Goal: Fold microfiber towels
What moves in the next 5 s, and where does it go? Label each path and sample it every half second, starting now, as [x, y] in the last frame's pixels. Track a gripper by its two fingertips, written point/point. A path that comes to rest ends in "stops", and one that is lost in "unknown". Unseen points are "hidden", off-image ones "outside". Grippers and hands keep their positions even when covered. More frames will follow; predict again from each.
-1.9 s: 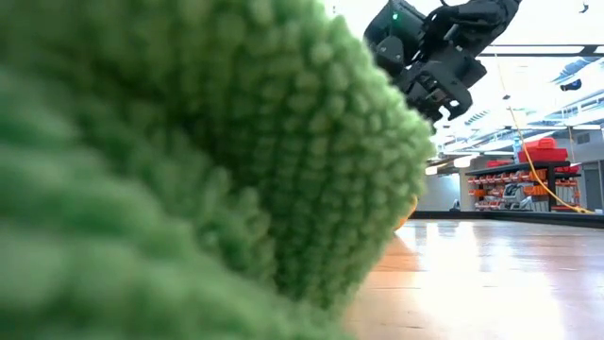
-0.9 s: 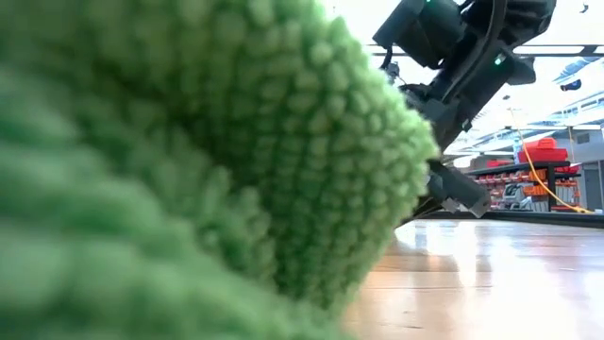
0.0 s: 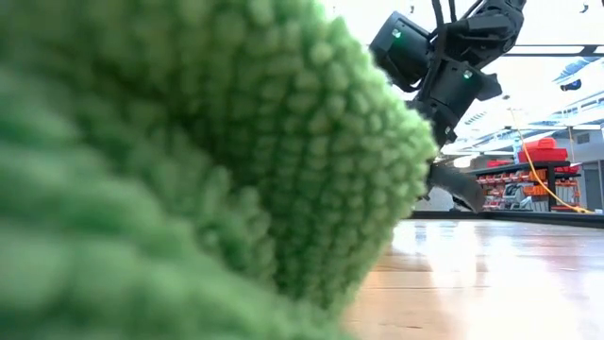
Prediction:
orange microfiber towel: hidden hidden [501, 45] [555, 24] hidden hidden hidden hidden hidden hidden hidden
robot's left gripper: [315, 206]/[316, 207] [300, 194]/[300, 195] [305, 190]/[305, 190] [315, 179]/[315, 180] [323, 170]/[323, 171] [327, 164]/[327, 165] [329, 167]/[329, 168] [327, 183]/[326, 184] [328, 183]/[327, 184] [321, 191]/[321, 192] [321, 191]/[321, 192]
robot's right gripper: [367, 229]/[361, 224] [427, 158]/[419, 159] [568, 4]/[553, 21] outside outside outside outside outside outside outside outside

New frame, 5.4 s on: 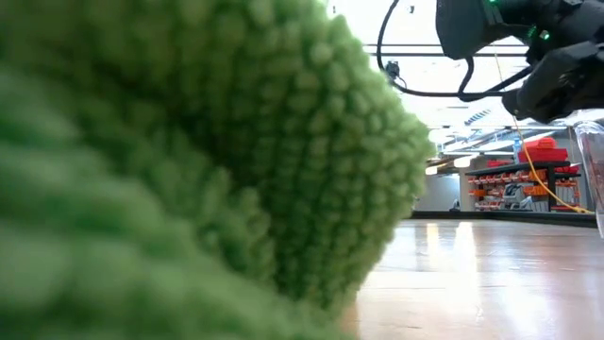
clear plastic bin: [597, 178] [598, 178] [599, 178] [599, 178] [593, 179] [585, 181] [578, 183] stops
robot's left gripper: [321, 192]/[320, 192] [318, 195]/[318, 196] [318, 194]/[317, 196] [317, 195]/[317, 197] [316, 197]/[315, 198] [315, 198]/[315, 198] [313, 199]/[313, 200] [313, 200]/[312, 201] [310, 202]/[309, 204] [306, 207]/[305, 209] [319, 192]/[319, 193]

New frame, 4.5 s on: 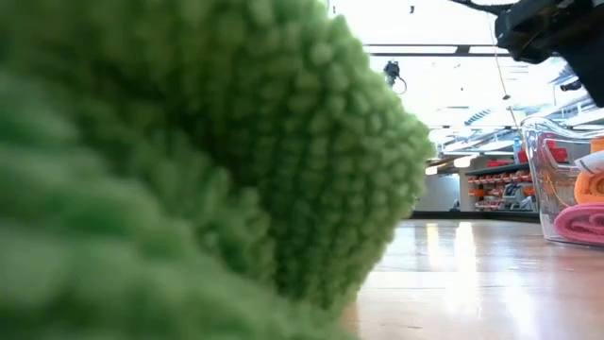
orange microfiber towel: [596, 175] [596, 181] [596, 188] [589, 173] [576, 169] stops
robot's left gripper: [306, 207]/[305, 209] [319, 192]/[319, 193] [321, 188]/[320, 189] [321, 179]/[320, 180] [322, 171]/[321, 172] stops
robot's right gripper: outside outside outside [553, 123]/[574, 131] [539, 95]/[535, 107] outside/[562, 100] outside/[582, 102] outside outside outside outside

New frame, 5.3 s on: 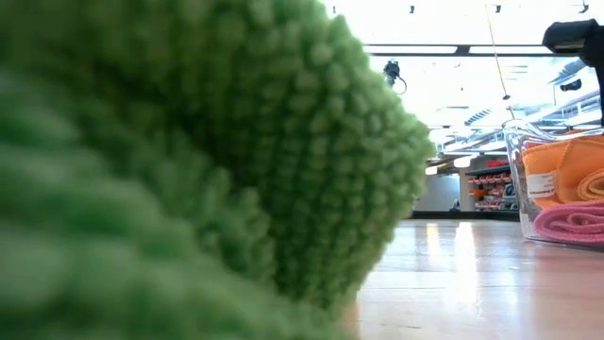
orange microfiber towel: [576, 173] [575, 173] [573, 173] [567, 174] [566, 174] [562, 161] [572, 165] [579, 179] stops
robot's right gripper: outside outside/[563, 140] outside/[532, 145] outside/[525, 169] [586, 187]/[534, 172] [546, 150]/[544, 149] [560, 142]/[558, 141] outside outside outside outside

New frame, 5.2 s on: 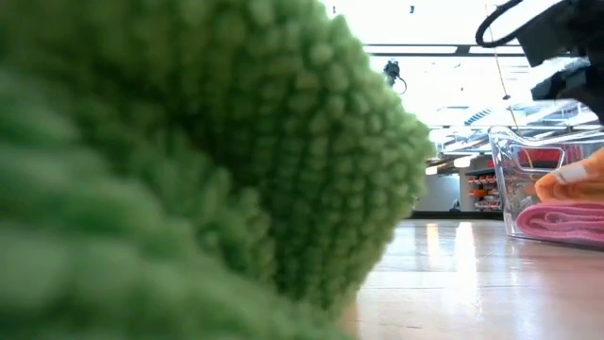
orange microfiber towel: [583, 180] [578, 177] [578, 178] [574, 176] stops
robot's left gripper: [329, 158]/[329, 159] [329, 158]/[329, 158] [329, 157]/[329, 158] [329, 156]/[329, 156] [329, 156]/[329, 156] [324, 154]/[324, 152] [239, 142]/[235, 138] [286, 64]/[279, 38] [298, 25]/outside [342, 128]/[340, 75] [323, 168]/[322, 166]
robot's right gripper: outside outside outside outside outside [497, 36]/[479, 49] [426, 47]/[411, 54] [421, 48]/[406, 56] [410, 52]/[397, 58] [399, 48]/[387, 53] [404, 44]/[389, 51]

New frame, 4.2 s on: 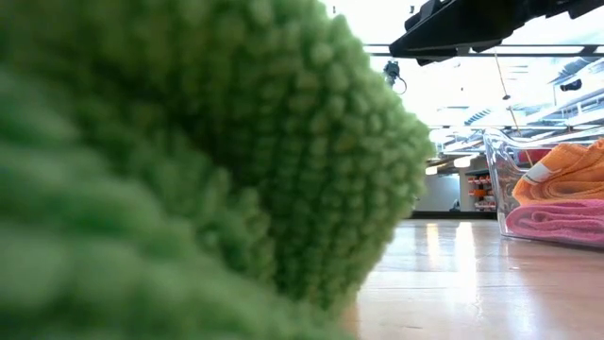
yellow microfiber towel: hidden hidden hidden hidden [337, 66] [335, 76] [336, 73] [345, 70] [354, 66] [330, 90] [307, 94]
robot's left gripper: [322, 75]/[313, 0] [326, 167]/[322, 140] [318, 121]/[317, 118] [324, 2]/outside outside outside outside outside outside outside outside
robot's right gripper: [405, 48]/[392, 55] [399, 48]/[386, 54] [412, 33]/[395, 42] [438, 0]/[415, 15] [405, 25]/[390, 35] [356, 62]/[350, 70] [370, 64]/[367, 69] [377, 88]/[380, 88] [367, 71]/[366, 74] [356, 22]/[355, 26] [351, 8]/[353, 9]

